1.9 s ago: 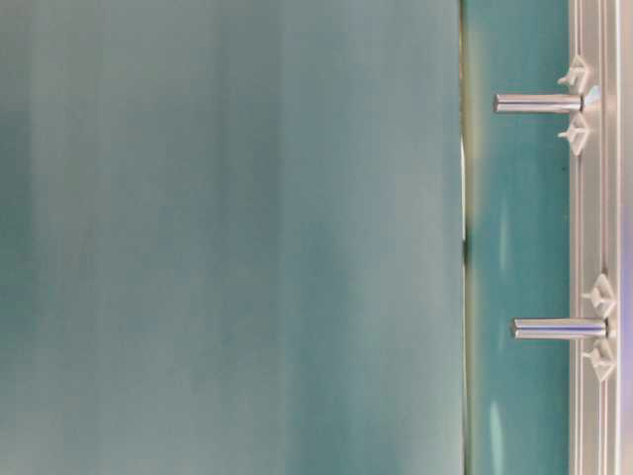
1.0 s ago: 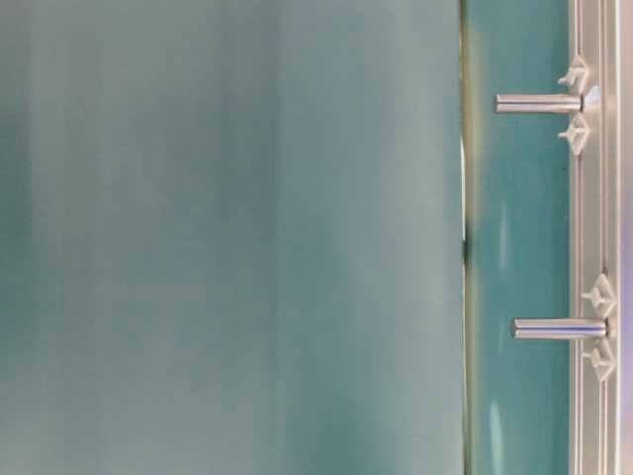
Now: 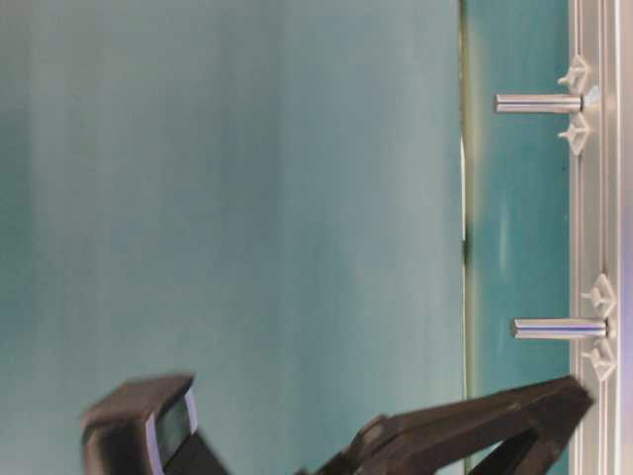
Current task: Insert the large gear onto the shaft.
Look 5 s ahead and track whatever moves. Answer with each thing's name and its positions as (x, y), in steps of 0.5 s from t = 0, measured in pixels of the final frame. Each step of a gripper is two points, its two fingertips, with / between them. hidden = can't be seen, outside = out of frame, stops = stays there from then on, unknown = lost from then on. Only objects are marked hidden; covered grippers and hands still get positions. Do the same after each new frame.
robot's left gripper: (545, 386)/(549, 390) (626, 356)/(631, 358) outside outside outside outside outside outside outside outside outside

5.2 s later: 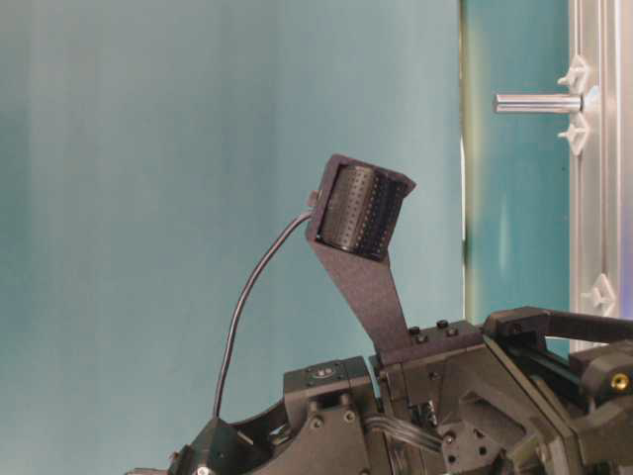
large blue gear: hidden hidden (615, 332) (520, 262) (416, 182) (416, 128) (446, 99) (477, 99) (500, 99) stops
robot's left gripper: outside outside (577, 294)/outside (451, 238)/(494, 258) (338, 164)/(359, 170) (350, 113)/(375, 111) (379, 85)/(410, 78) (416, 96)/(452, 87) (443, 84)/(482, 72) (438, 91)/(475, 78) (438, 95)/(476, 84)

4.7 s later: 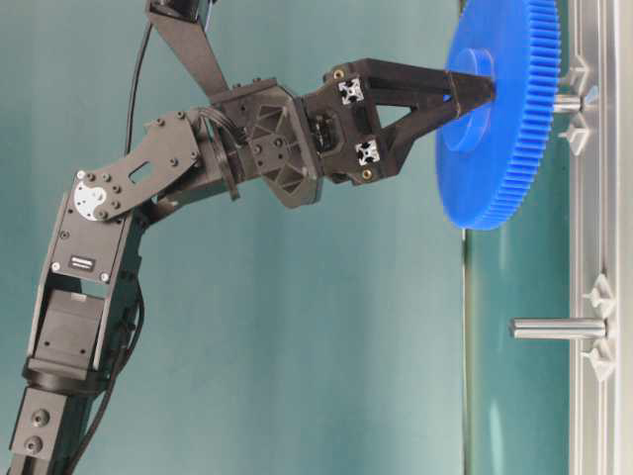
large blue gear: (497, 99) (497, 99) (497, 100) (498, 100) (499, 99) (499, 99) (521, 100) (548, 100) (565, 101) stops
robot's left gripper: (439, 94)/(476, 81) (436, 97)/(473, 86) (438, 97)/(475, 85) (436, 96)/(473, 84) (438, 98)/(476, 86) (438, 94)/(482, 78) (397, 94)/(432, 73) (385, 92)/(419, 72) (379, 92)/(412, 72) (374, 88)/(405, 65) (340, 97)/(364, 73)

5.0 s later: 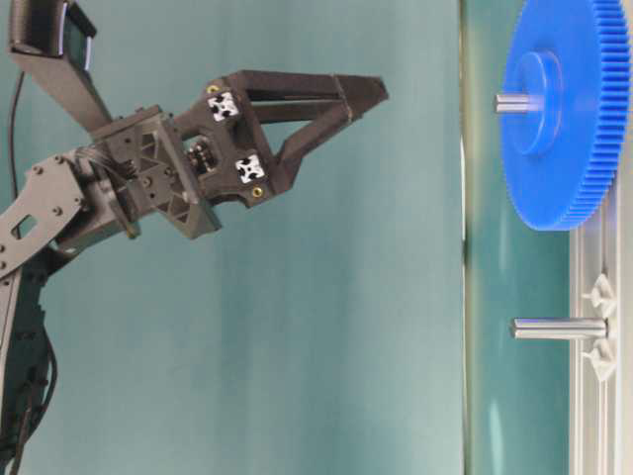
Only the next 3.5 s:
robot's left gripper: (340, 97)/(364, 73) (324, 91)/(345, 66) (325, 90)/(344, 63) (323, 88)/(342, 61) stops

